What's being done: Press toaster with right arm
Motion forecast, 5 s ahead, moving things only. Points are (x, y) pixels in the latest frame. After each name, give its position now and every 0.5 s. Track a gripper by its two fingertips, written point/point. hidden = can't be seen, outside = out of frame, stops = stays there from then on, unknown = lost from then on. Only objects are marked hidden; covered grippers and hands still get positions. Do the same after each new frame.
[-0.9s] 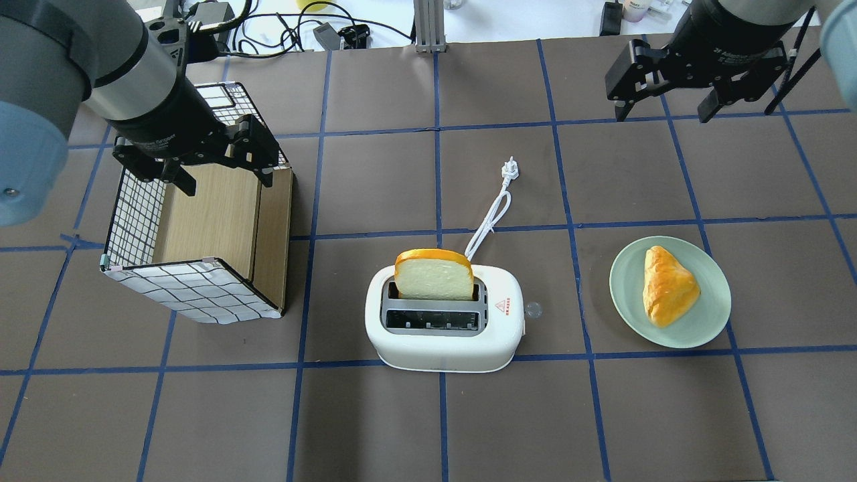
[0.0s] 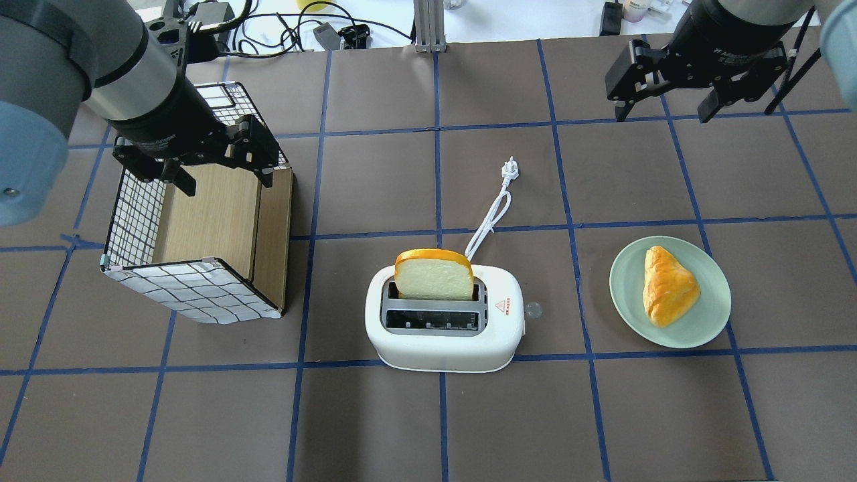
robot's right gripper: (622, 115)/(699, 116) (622, 115)/(699, 117) (649, 168)/(716, 173) (675, 263)/(680, 264) (637, 260)/(638, 260) (600, 262)/(600, 262) (565, 289)/(565, 289) (544, 294)/(545, 294) (538, 291)/(539, 291) (532, 301)/(533, 301) (530, 312)/(530, 312)

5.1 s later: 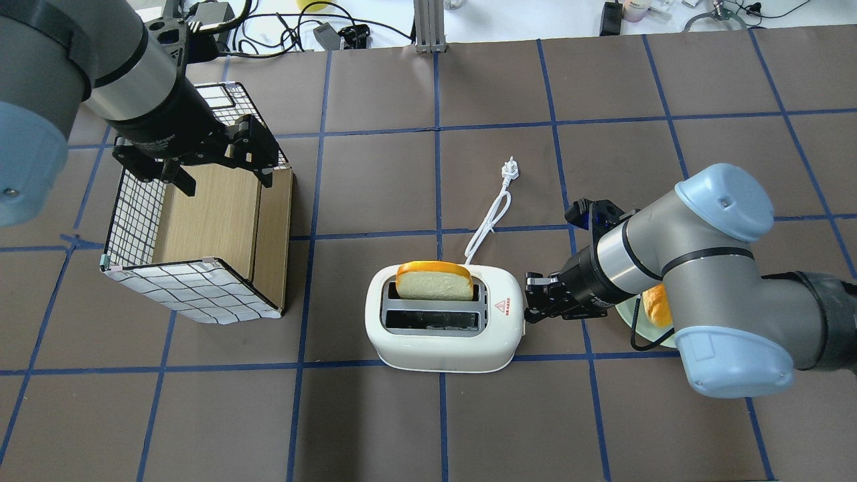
robot's right gripper: (530, 316)/(530, 316) (530, 321)/(530, 321) (530, 325)/(530, 325) (547, 319)/(547, 319) (577, 296)/(578, 296) (609, 248)/(610, 248) (618, 205)/(657, 208) (625, 156)/(704, 152) (632, 144)/(711, 137) (635, 111)/(714, 103) (634, 100)/(713, 96)

